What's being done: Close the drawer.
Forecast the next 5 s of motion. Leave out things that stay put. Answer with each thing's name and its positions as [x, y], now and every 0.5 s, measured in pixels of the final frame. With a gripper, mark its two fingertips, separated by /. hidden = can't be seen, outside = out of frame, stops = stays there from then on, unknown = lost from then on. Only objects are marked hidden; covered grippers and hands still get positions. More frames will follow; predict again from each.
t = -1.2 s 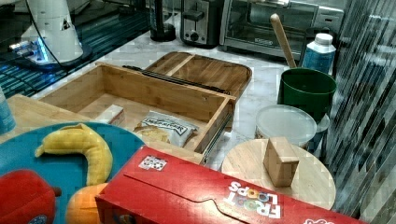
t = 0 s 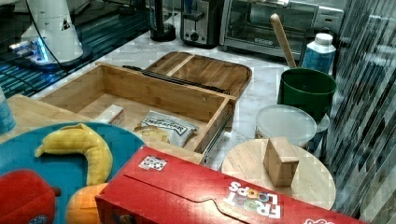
wooden drawer with black handle: [139, 113] [139, 113] [139, 113] [139, 113] [139, 113] [136, 115] [134, 117] [129, 122] [118, 133] [106, 143] [94, 154]
robot gripper: [188, 13]/[215, 1] [184, 24]/[207, 14] [181, 36]/[199, 27] [194, 43]/[198, 42] [197, 51]/[200, 50] [186, 67]/[190, 66] [176, 83]/[179, 82] [168, 93]/[172, 92] [160, 102]/[164, 100] [149, 112]/[153, 110] [138, 122]/[143, 120]

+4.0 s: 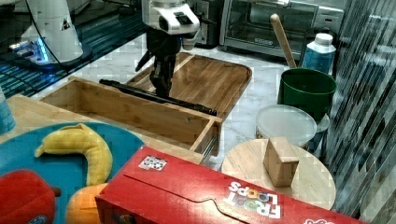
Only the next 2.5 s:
wooden drawer with black handle: [118, 133] [106, 143] [94, 154] [83, 164] stops
robot gripper: [160, 102]/[164, 100] [149, 112]/[153, 110] [138, 122]/[143, 120] [127, 132]/[132, 130] stops

